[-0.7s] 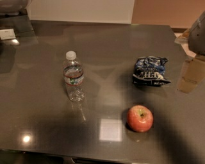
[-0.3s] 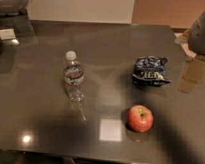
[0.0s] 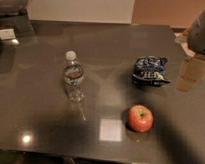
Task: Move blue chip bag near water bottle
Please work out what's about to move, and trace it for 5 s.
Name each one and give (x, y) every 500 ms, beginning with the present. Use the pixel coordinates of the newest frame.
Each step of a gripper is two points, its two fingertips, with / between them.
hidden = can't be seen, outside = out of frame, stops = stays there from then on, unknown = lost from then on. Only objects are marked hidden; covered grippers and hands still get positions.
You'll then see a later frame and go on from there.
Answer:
blue chip bag: (151, 71) (151, 71) (151, 71) (151, 71) (151, 71) (150, 71) (149, 68) (135, 69) (120, 70) (110, 75) (104, 78)
robot gripper: (180, 92)/(176, 40) (166, 89)/(171, 45) (156, 87)/(166, 50) (149, 87)/(161, 55) (146, 88)/(157, 59) (147, 83)/(152, 68) (147, 78)/(151, 70) (135, 78)/(137, 70) (123, 78)/(124, 70) (112, 83)/(113, 75) (107, 86)/(107, 77)

